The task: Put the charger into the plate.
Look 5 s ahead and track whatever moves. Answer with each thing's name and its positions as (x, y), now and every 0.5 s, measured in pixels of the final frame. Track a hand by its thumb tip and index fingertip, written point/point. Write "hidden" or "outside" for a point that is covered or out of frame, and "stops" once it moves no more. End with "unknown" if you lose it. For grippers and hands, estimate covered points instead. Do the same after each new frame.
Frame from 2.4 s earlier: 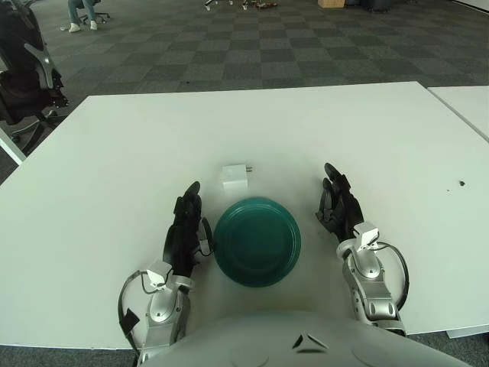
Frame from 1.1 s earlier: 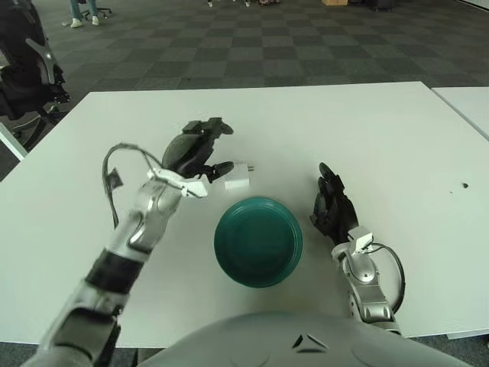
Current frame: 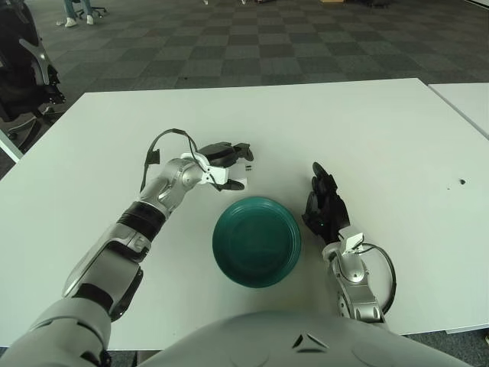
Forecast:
white charger: (235, 177) (235, 175) (235, 173) (235, 171) (233, 164) (232, 157) (230, 150) (254, 161) (267, 194) (263, 226) (258, 244)
left robot hand: (243, 187)/(251, 159) (243, 185)/(250, 159) (243, 183)/(249, 158) (243, 182)/(248, 158) (238, 176)/(247, 151) (233, 169)/(246, 145) (228, 163)/(245, 139) (252, 180)/(276, 154) (258, 215)/(292, 193) (250, 244)/(289, 229) (242, 261)/(284, 248)
right robot hand: (312, 193)/(315, 163) (311, 192)/(314, 163) (310, 192)/(313, 162) (309, 191)/(312, 162) (309, 190)/(312, 161) (310, 190)/(312, 159) (310, 189)/(313, 158) (309, 188)/(311, 158) (307, 187)/(308, 158) (302, 191)/(300, 164) (303, 191)/(300, 163)

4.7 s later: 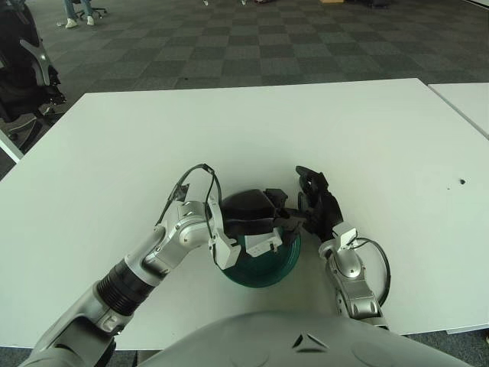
white charger: (262, 239) (256, 248) (259, 249) (263, 251) stops
left robot hand: (246, 255)/(287, 243) (240, 265)/(281, 252) (243, 267)/(286, 243) (246, 270)/(291, 235) (245, 267)/(297, 222) (241, 259)/(303, 206) (249, 193)/(245, 137) (219, 159)/(202, 131) (202, 190)/(187, 166) (198, 194)/(187, 167) (194, 199)/(186, 168)
right robot hand: (300, 193)/(297, 167) (304, 190)/(302, 161) (305, 189)/(303, 159) (307, 188)/(304, 157) (306, 188)/(303, 157) (304, 187)/(299, 158) (308, 184)/(304, 158) (306, 183)/(306, 156) (308, 183)/(309, 156) (311, 183)/(312, 157) (315, 183)/(316, 158)

